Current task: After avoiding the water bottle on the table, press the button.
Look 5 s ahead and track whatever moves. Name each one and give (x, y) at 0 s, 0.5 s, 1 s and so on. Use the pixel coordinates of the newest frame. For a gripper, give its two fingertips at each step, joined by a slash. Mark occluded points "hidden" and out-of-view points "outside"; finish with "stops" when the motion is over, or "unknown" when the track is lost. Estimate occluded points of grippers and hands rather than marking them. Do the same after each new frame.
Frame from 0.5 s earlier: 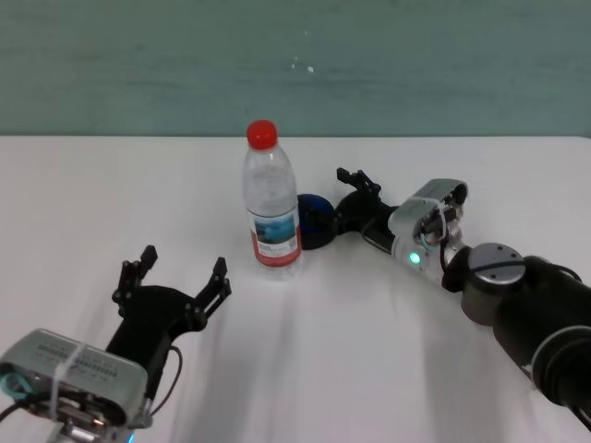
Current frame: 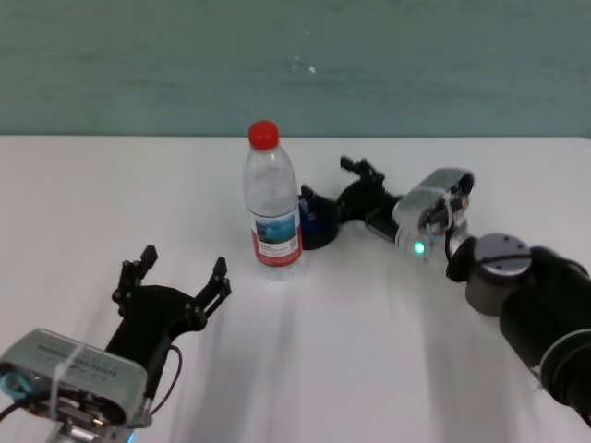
robot's right gripper: (299, 184)/(336, 158) (312, 165)/(351, 138) (348, 163)/(389, 137) (381, 168)/(425, 144) (376, 182)/(424, 158) (351, 206)/(402, 183) (333, 222)/(383, 199) (336, 223)/(387, 201) (355, 227)/(407, 207) (364, 236)/(417, 215) (370, 250)/(423, 227)

